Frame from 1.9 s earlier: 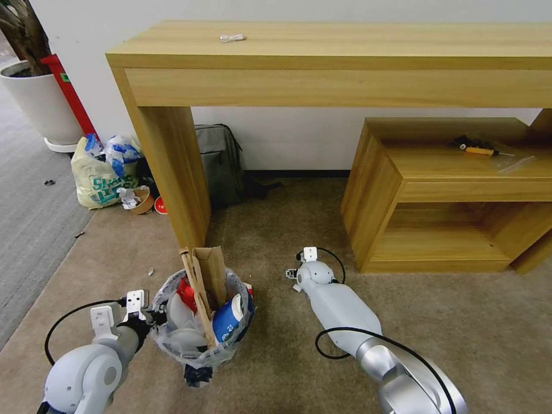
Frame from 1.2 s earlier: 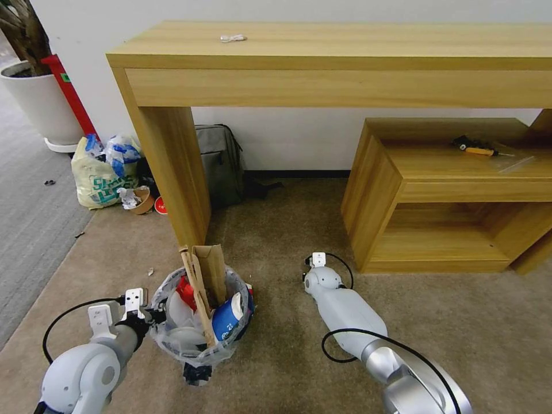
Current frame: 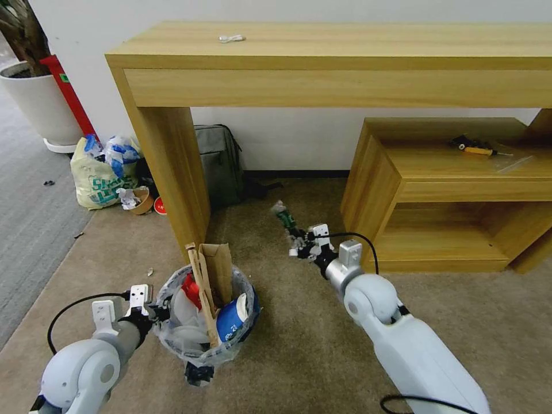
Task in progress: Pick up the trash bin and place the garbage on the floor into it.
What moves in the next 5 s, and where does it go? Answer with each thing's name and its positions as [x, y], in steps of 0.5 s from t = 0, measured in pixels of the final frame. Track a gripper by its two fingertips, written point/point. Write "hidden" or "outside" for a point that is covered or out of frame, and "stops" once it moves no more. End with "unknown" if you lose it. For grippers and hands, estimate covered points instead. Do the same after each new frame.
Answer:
trash bin with plastic liner: [206, 318] [210, 320] [209, 320] [206, 317] [204, 312] [203, 310] stops
green-label plastic bottle: [288, 223] [216, 252] [184, 265] [196, 262] [201, 275] [198, 279] [204, 277] [204, 280] [201, 281] stops
robot's right gripper: [294, 228]/[292, 229] [231, 256]/[229, 258] [195, 269]/[192, 271] [206, 257]/[204, 260] [208, 278]/[206, 280] [209, 283]/[207, 285] [218, 273]/[209, 283] [228, 250]/[202, 273] [259, 235]/[228, 255] [315, 238]/[283, 249] [331, 244]/[297, 254]

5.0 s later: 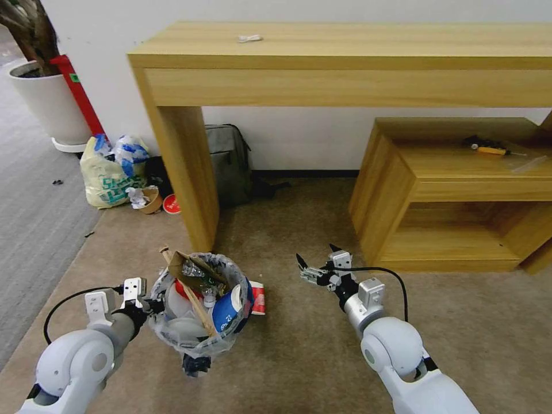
trash bin with plastic liner: [201, 308] [202, 309] [203, 302] [203, 296] [203, 288] [203, 287] [204, 288] [204, 289] stops
green-label plastic bottle: [199, 281] [201, 282] [202, 276] [202, 270] [203, 264] [201, 262] [202, 263] [202, 264] stops
flattened red paper cup: [245, 298] [283, 297] stops
robot's left gripper: [168, 292]/[169, 292] [169, 292]/[169, 292] [168, 293]/[168, 293] [170, 288]/[170, 288] [172, 272]/[173, 272] [170, 272]/[171, 272] [172, 273]/[172, 273] [172, 274]/[173, 274] stops
robot's right gripper: [331, 244]/[297, 254] [331, 254]/[298, 263] [330, 281]/[300, 286] [328, 296]/[299, 298] [323, 297]/[296, 298] [313, 293]/[291, 294] [305, 295]/[297, 295] [301, 296]/[300, 296] [301, 282]/[300, 282] [308, 286]/[303, 286] [313, 273]/[294, 279]

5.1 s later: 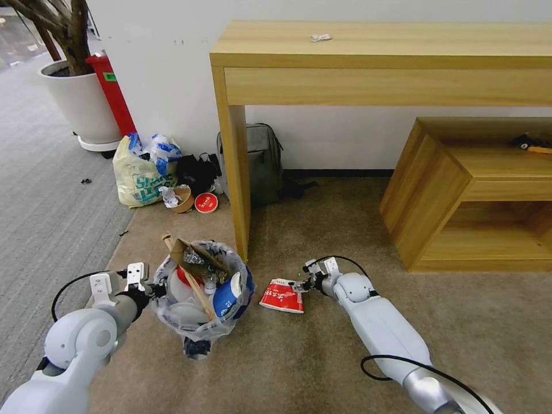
green-label plastic bottle: [201, 267] [201, 268] [202, 269] [202, 269] [202, 269] [202, 269] [202, 270] [202, 270] [206, 271] [209, 272] [210, 274]
flattened red paper cup: [283, 297] [283, 296] [282, 295] [282, 295] [281, 294] [280, 291] [279, 283] [273, 273] [250, 257] [226, 242] [217, 253]
robot's left gripper: [170, 277]/[170, 277] [170, 279]/[170, 279] [171, 279]/[171, 279] [172, 280]/[172, 280] [172, 280]/[172, 280] [171, 279]/[172, 279] [171, 279]/[171, 279] [170, 281]/[171, 281] [170, 282]/[170, 282] [175, 281]/[175, 281] [182, 279]/[182, 279]
robot's right gripper: [312, 273]/[292, 281] [304, 276]/[285, 290] [302, 282]/[286, 296] [301, 280]/[287, 291] [302, 283]/[286, 294] [296, 287]/[288, 292] [293, 289]/[293, 289] [296, 272]/[296, 272] [306, 253]/[306, 253] [272, 229]/[272, 229] [232, 253]/[232, 253]

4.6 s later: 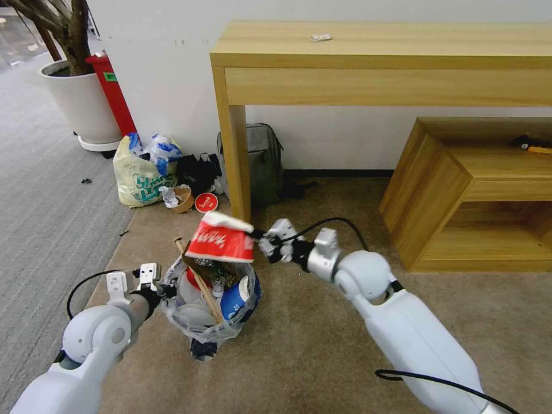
trash bin with plastic liner: [210, 299] [211, 299] [211, 299] [210, 302] [210, 302] [210, 302] [209, 303] [207, 304] [205, 306] [201, 304] [195, 301]
green-label plastic bottle: [210, 272] [211, 274] [211, 276] hidden [205, 273] [204, 274] [203, 275] [201, 276] [198, 278] [194, 277] [187, 274]
flattened red paper cup: [222, 239] [216, 256] [212, 272] [212, 279] [218, 287] [219, 291] [219, 293] [216, 294] [214, 295] [209, 293] [203, 289]
robot's left gripper: [178, 280]/[178, 280] [183, 279]/[183, 279] [181, 279]/[181, 279] [180, 282]/[180, 282] [181, 282]/[181, 282] [181, 282]/[181, 282] [179, 285]/[179, 285] [177, 286]/[177, 286] [176, 287]/[176, 287] [169, 288]/[169, 288] [164, 284]/[164, 284]
robot's right gripper: [256, 229]/[256, 229] [232, 255]/[232, 255] [231, 258]/[231, 258] [231, 263]/[231, 264] [234, 254]/[230, 267] [242, 238]/[229, 269] [250, 227]/[233, 261] [274, 219]/[249, 247] [308, 220]/[277, 241] [382, 248]/[344, 263] [389, 251]/[352, 270]

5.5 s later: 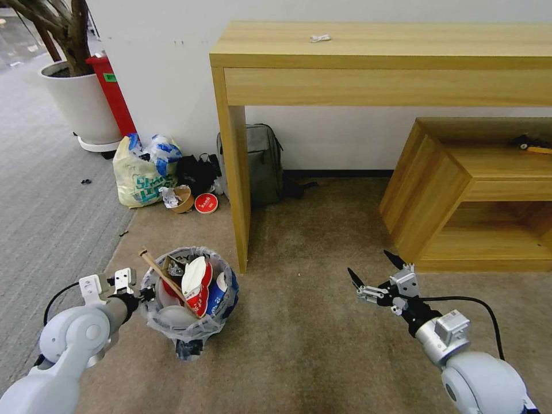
robot's left gripper: [157, 286]/[158, 286] [157, 289]/[157, 289] [158, 291]/[158, 291] [159, 293]/[160, 293] [156, 295]/[161, 293] [146, 298]/[169, 290] [136, 302]/[168, 291] [132, 303]/[166, 293] [128, 300]/[163, 290] [123, 295]/[156, 289] [105, 274]/[144, 272]
robot's right gripper: [386, 252]/[350, 270] [382, 251]/[345, 269] [377, 250]/[341, 268] [376, 249]/[339, 266] [375, 249]/[339, 266] [374, 249]/[338, 266] [373, 249]/[337, 265] [372, 249]/[336, 265] [375, 247]/[338, 262] [384, 242]/[345, 255] [401, 253]/[358, 260]

